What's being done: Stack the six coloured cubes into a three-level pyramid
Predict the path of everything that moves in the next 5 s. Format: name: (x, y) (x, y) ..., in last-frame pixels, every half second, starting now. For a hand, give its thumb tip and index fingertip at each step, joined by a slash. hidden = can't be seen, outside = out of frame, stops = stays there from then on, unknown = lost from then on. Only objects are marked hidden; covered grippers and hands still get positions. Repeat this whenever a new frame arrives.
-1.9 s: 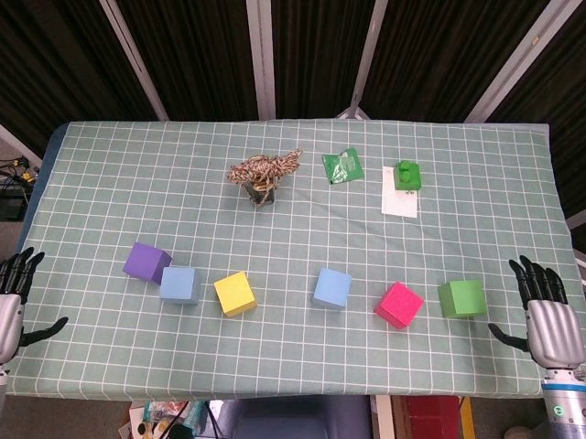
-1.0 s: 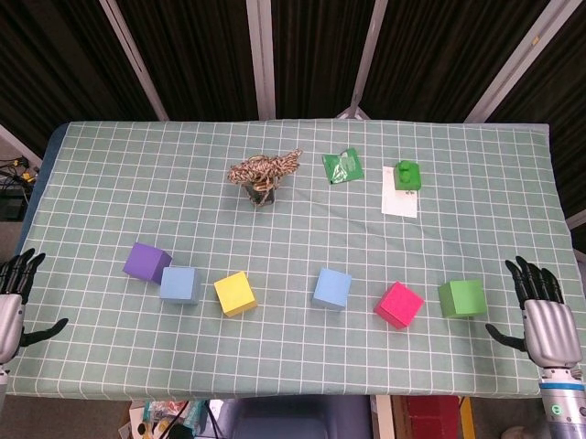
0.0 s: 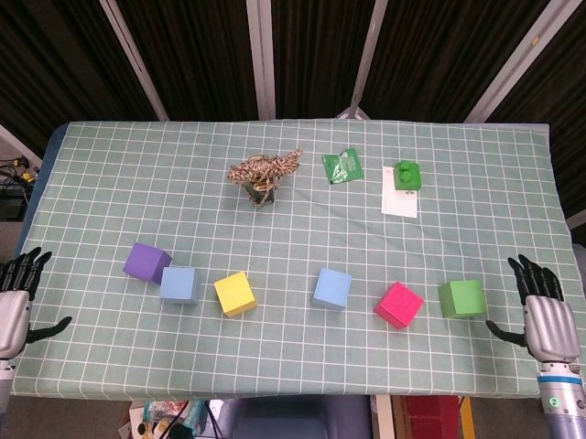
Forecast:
yellow cube: (235, 294) (235, 294) (235, 294) (235, 294) (235, 294) (237, 288) (239, 286) (250, 271) (255, 252) (268, 250) (272, 256)
left robot hand: (71, 318)/(50, 252) (92, 305)/(81, 240) (155, 302)/(163, 237) (203, 312)/(217, 248) (226, 315)/(236, 254) (230, 309)/(238, 249) (232, 306)/(240, 247) (242, 290)/(255, 232) (244, 269)/(264, 216) (258, 264)/(278, 217) (260, 270)/(283, 225)

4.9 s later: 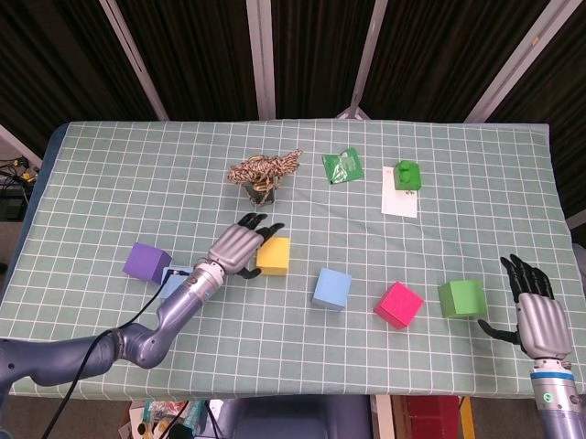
light blue cube: (180, 285) (180, 285) (180, 285) (180, 285) (180, 285) (181, 285) (187, 282) (199, 267) (213, 255) (223, 251) (228, 252)
left robot hand: (261, 270)/(284, 225) (258, 272)/(280, 223) (243, 280)/(263, 225) (218, 290)/(235, 230) (185, 300)/(202, 241) (182, 302)/(199, 245) (190, 297)/(206, 243) (204, 282)/(218, 228) (218, 269)/(230, 216) (229, 263)/(242, 212) (234, 265)/(249, 214)

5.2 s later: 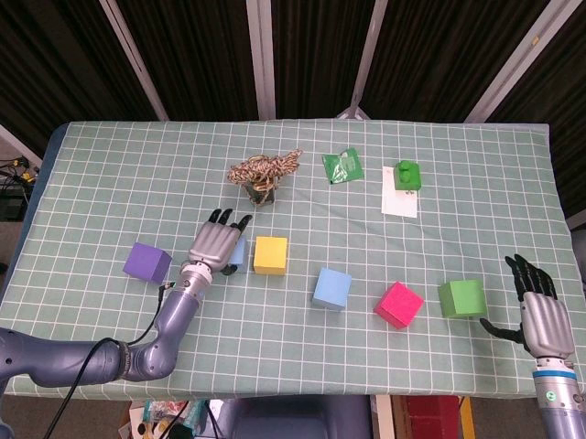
light blue cube: (230, 252) (234, 253) (238, 253) (238, 253) (237, 253) (239, 253) stops
left robot hand: (236, 266)/(251, 216) (241, 266)/(256, 216) (245, 266)/(260, 216) (244, 266)/(259, 216) (243, 265)/(258, 214) (245, 266)/(260, 216) (250, 266)/(264, 217) (252, 266)/(265, 217) (251, 267)/(264, 218) (250, 270)/(264, 219) (247, 273)/(263, 218)

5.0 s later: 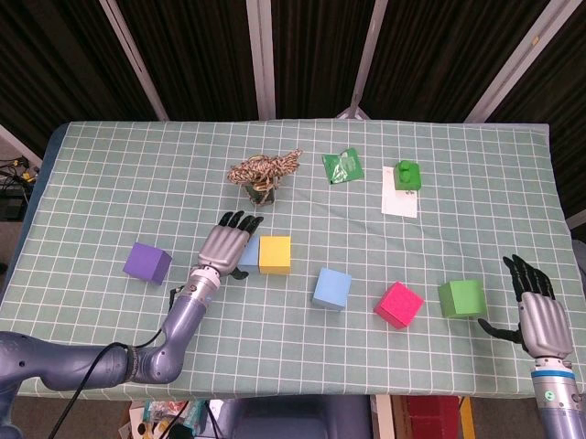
left robot hand: (247, 273)/(263, 218) (236, 278)/(251, 221) (214, 280)/(227, 221) (214, 287)/(228, 230) (223, 291)/(237, 235) (230, 292)/(246, 236) (232, 292)/(248, 235) (233, 292)/(248, 237) (229, 290)/(244, 231) (232, 293)/(247, 235) (234, 294)/(250, 236)

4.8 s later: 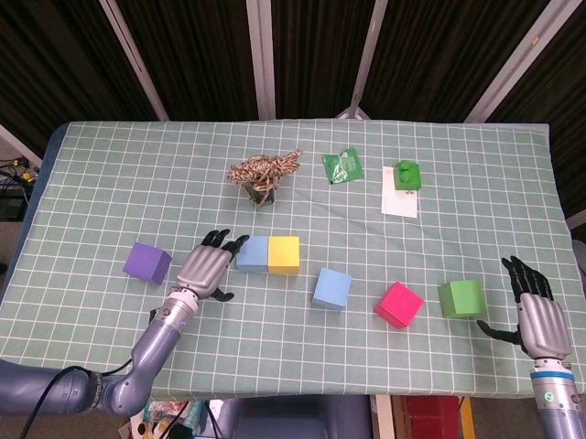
light blue cube: (331, 289) (331, 289) (331, 289) (331, 289) (331, 289) (331, 289) (331, 289) (331, 289) (331, 288) (333, 280) (340, 262)
left robot hand: (233, 294)/(249, 236) (235, 294)/(251, 235) (202, 289)/(208, 225) (149, 295)/(140, 228) (128, 291)/(110, 222) (119, 285)/(97, 214) (117, 283)/(92, 210) (118, 281)/(93, 210) (118, 281)/(92, 209) (119, 281)/(94, 209) (121, 281)/(98, 209)
right robot hand: (477, 321)/(502, 259) (477, 321)/(502, 259) (476, 321)/(500, 259) (468, 318)/(489, 255) (410, 313)/(416, 246) (353, 313)/(349, 246) (329, 311)/(326, 248) (328, 308)/(327, 247) (326, 308)/(326, 247) (331, 298)/(327, 239) (339, 279)/(326, 223)

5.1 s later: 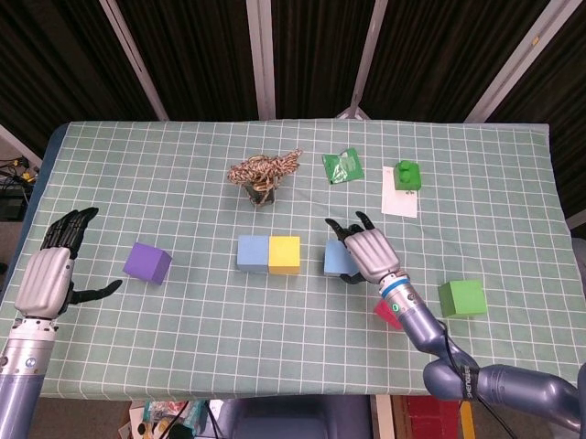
light blue cube: (342, 259) (336, 258) (328, 257) (322, 256) (319, 257) (316, 257) stops
right robot hand: (341, 275)/(326, 219) (335, 273)/(320, 218) (328, 272)/(312, 217) (322, 271)/(307, 217) (319, 272)/(303, 218) (315, 273)/(299, 219) stops

